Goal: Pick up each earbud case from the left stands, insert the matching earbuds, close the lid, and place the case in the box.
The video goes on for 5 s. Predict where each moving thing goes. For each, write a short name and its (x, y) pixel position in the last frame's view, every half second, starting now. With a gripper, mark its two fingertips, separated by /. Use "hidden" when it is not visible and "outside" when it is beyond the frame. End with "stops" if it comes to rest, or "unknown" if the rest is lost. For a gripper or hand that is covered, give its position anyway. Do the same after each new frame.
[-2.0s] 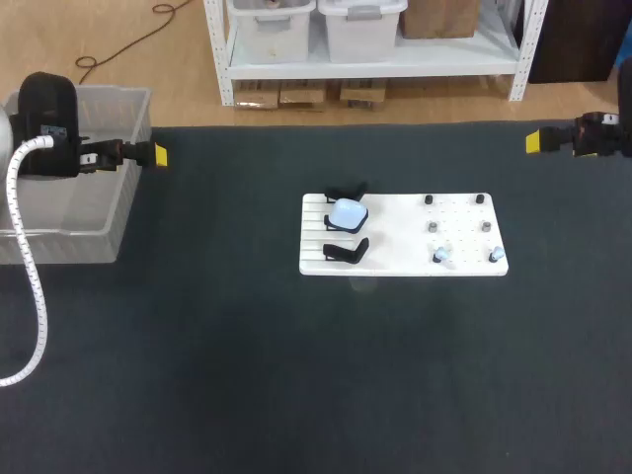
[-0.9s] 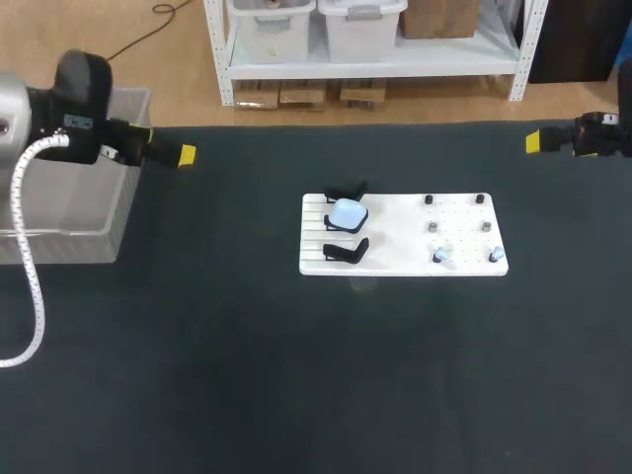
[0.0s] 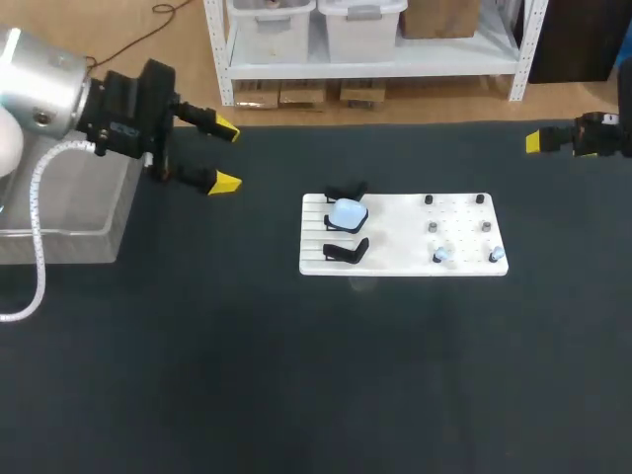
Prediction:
robot's left gripper: (235, 136)/(236, 182) (276, 164)/(271, 203) (297, 180)/(291, 219) (314, 193)/(312, 222) (325, 195)/(325, 225) (332, 203)/(331, 229) (338, 204)/(336, 226) (345, 209)/(342, 227) stops

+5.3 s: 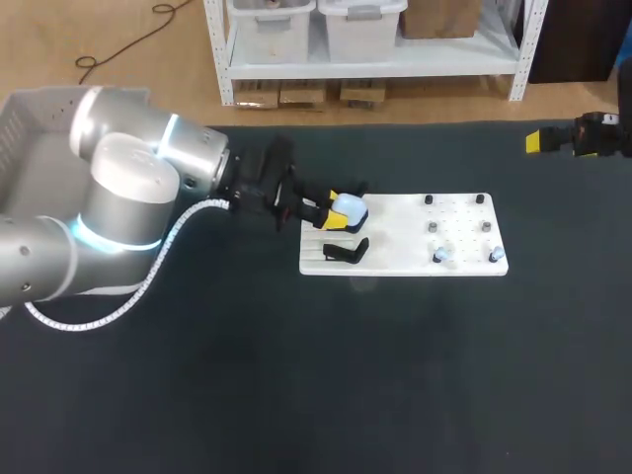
light blue earbud case: (349, 209) (334, 169) (321, 167) (321, 168) (323, 176) (324, 183) stops
robot's left gripper: (347, 210)/(346, 220) (334, 171)/(333, 181) (322, 169)/(322, 179) (322, 169)/(323, 180) (329, 176)/(329, 187) (326, 185)/(325, 196) stops
robot's right gripper: (530, 147)/(574, 150) (530, 147)/(574, 150) (530, 147)/(574, 150) (530, 147)/(574, 150) (505, 157)/(547, 152) (449, 184)/(492, 170) (400, 205)/(449, 189) (357, 216)/(405, 196) (340, 211)/(388, 189) (330, 206)/(379, 185) (329, 203)/(377, 183)

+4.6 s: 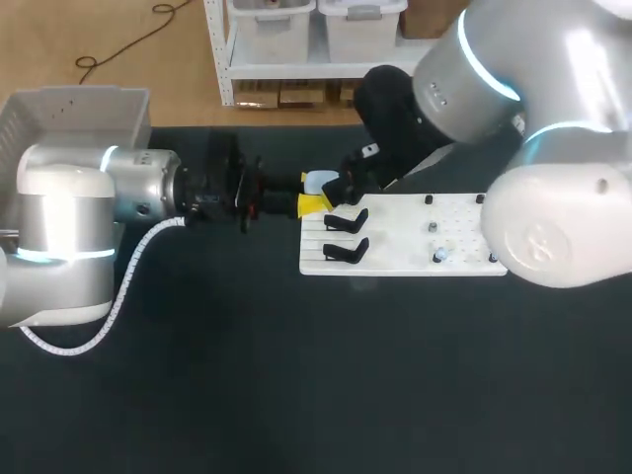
robot's right gripper: (330, 205)/(379, 184) (328, 202)/(377, 183) (331, 199)/(379, 182) (330, 192)/(379, 176) (328, 195)/(377, 178) (326, 194)/(376, 178) (326, 179)/(376, 163) (349, 156)/(398, 133) (429, 185)/(479, 156) (465, 231)/(515, 197) (490, 255)/(521, 233)

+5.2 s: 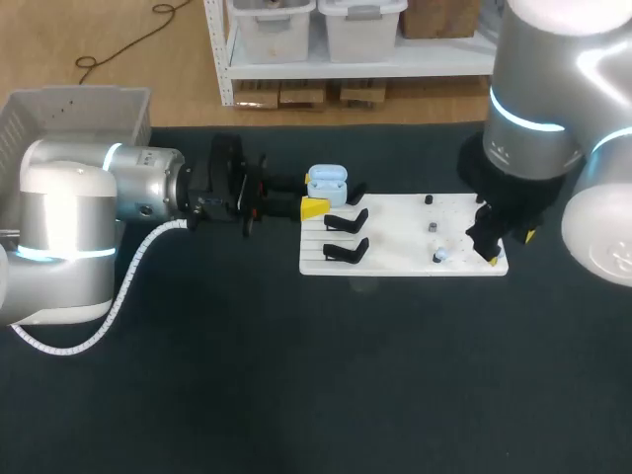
light blue earbud case: (327, 187) (327, 187) (327, 187) (327, 187) (327, 187) (327, 187) (327, 187) (327, 187) (327, 187) (332, 191) (349, 202)
light blue earbud: (497, 254) (497, 254) (497, 254) (497, 254) (497, 254) (499, 253) (493, 245) (463, 213) (414, 190) (402, 187) (398, 190)
robot's left gripper: (330, 191)/(328, 203) (330, 191)/(328, 203) (330, 191)/(328, 203) (330, 191)/(328, 203) (330, 191)/(328, 203) (330, 191)/(328, 203) (330, 191)/(328, 203) (330, 191)/(328, 203) (330, 191)/(328, 203) (334, 197)/(332, 209) (351, 203)/(349, 215)
robot's right gripper: (492, 260)/(519, 241) (489, 268)/(512, 251) (492, 263)/(512, 249) (496, 263)/(515, 250) (497, 259)/(511, 249) (499, 260)/(508, 254) (495, 254)/(504, 247) (463, 220)/(475, 216) (407, 198)/(420, 194) (400, 194)/(412, 190) (398, 196)/(411, 193)

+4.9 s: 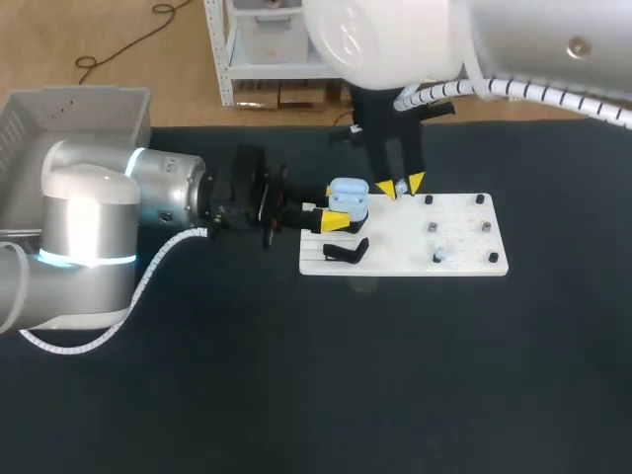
light blue earbud case: (349, 200) (353, 206) (357, 212) (361, 214) stops
light blue earbud: (400, 189) (392, 194) (384, 199) (380, 202) (380, 205) (376, 206) (374, 207) (375, 208) (375, 208) (373, 205) (371, 202)
robot's left gripper: (350, 204)/(348, 216) (355, 208)/(354, 222) (359, 215)/(358, 228) (364, 216)/(362, 230) stops
robot's right gripper: (399, 196)/(411, 192) (391, 194)/(404, 193) (381, 205)/(394, 203) (378, 208)/(391, 206) (378, 211)/(391, 209) (372, 211)/(385, 210) (371, 213)/(383, 212) (371, 213)/(383, 212) (374, 213)/(386, 212) (372, 211)/(384, 211) (369, 203)/(382, 203)

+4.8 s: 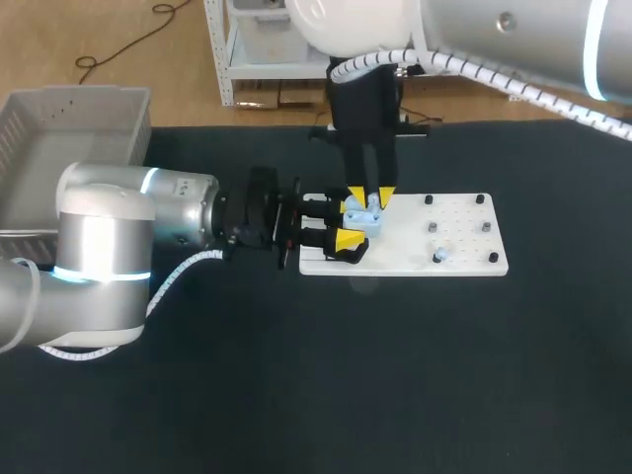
light blue earbud: (373, 201) (367, 203) (385, 203) (387, 205) (385, 206) (378, 207) (372, 212) stops
robot's right gripper: (371, 207)/(383, 207) (367, 208)/(379, 209) (383, 207)/(395, 211) (385, 211)/(397, 215) (386, 211)/(397, 216) (378, 211)/(389, 216) (372, 216)/(383, 220) stops

